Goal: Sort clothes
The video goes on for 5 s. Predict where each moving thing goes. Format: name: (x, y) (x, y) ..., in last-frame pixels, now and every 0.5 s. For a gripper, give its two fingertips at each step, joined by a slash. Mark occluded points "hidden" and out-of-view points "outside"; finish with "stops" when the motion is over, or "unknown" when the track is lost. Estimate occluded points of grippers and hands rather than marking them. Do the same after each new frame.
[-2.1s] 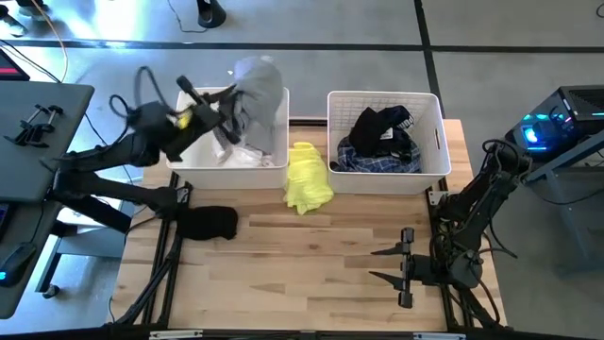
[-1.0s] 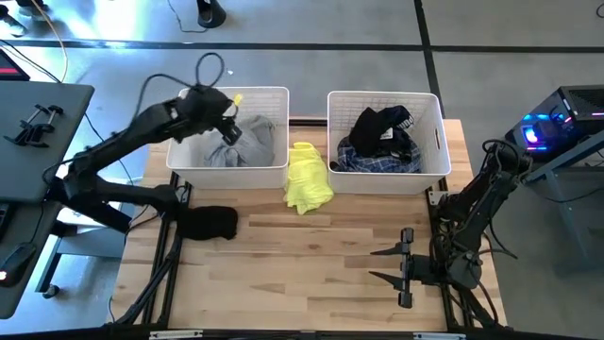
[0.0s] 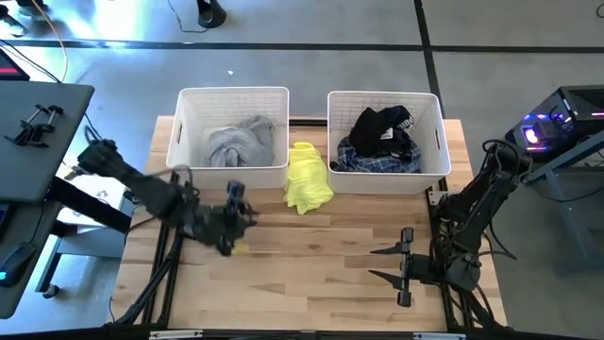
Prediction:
small black garment: (208, 223) (208, 223) (208, 223) (217, 226) (246, 233) (270, 237) (282, 243) (292, 219) (344, 159) (396, 116) (383, 129)
robot's left gripper: (259, 211)/(257, 217) (249, 247)/(248, 253) (227, 227)/(229, 232) (224, 224)/(227, 233) (256, 244)/(256, 245) (279, 249)/(279, 250) (291, 252)/(291, 252) (281, 249)/(279, 258) (276, 237)/(276, 247) (277, 235)/(277, 245) (278, 231)/(278, 241)
robot's right gripper: (369, 270)/(370, 253) (368, 270)/(370, 253) (368, 270)/(369, 253) (368, 269)/(369, 253) (335, 274)/(334, 259) (300, 253)/(299, 238) (286, 245)/(287, 234) (300, 221)/(300, 220) (367, 143)/(367, 142) (411, 117)/(411, 117) (387, 146)/(387, 146)

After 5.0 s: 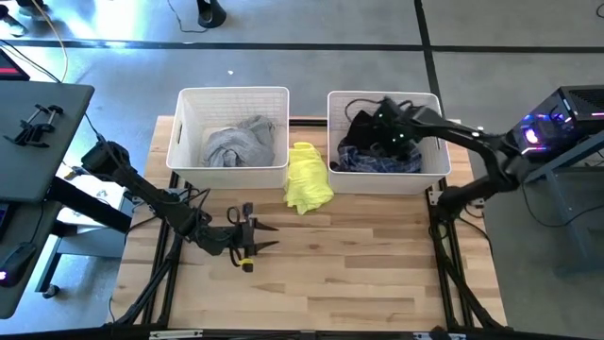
yellow garment: (308, 179) (308, 179) (308, 179) (308, 179) (308, 179) (308, 178) (308, 195) (319, 234) (290, 186) (254, 154) (239, 141)
robot's left gripper: (278, 231)/(278, 241) (278, 232)/(278, 242) (285, 229)/(285, 239) (313, 207)/(315, 216) (314, 186)/(318, 202) (313, 185)/(316, 198) (316, 211)/(316, 213) (319, 250)/(319, 251) (278, 174)/(279, 175) (235, 105)/(236, 106) (243, 139)/(245, 143)
robot's right gripper: (387, 146)/(387, 146) (384, 154)/(388, 151) (372, 130)/(379, 124) (356, 195)/(358, 184) (347, 244)/(348, 232) (345, 253)/(346, 240) (345, 253)/(346, 240) (346, 255)/(346, 243) (345, 261)/(346, 248) stops

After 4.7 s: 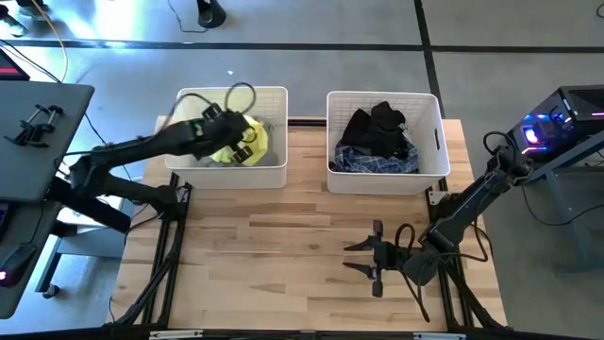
robot's left gripper: (239, 125)/(240, 126) (244, 139)/(249, 148) (251, 131)/(258, 142) (256, 173)/(257, 186) (254, 217)/(250, 230) (245, 196)/(243, 206) (235, 200)/(233, 209) (241, 200)/(240, 205) (238, 194)/(238, 195) stops
robot's right gripper: (343, 263)/(344, 250) (343, 263)/(344, 250) (344, 248)/(347, 236) (385, 228)/(385, 216) (375, 232)/(372, 222) (377, 217)/(373, 207) (383, 229)/(378, 218) (381, 231)/(377, 221) (381, 219)/(379, 210) (382, 213)/(381, 206) (380, 200)/(380, 196)

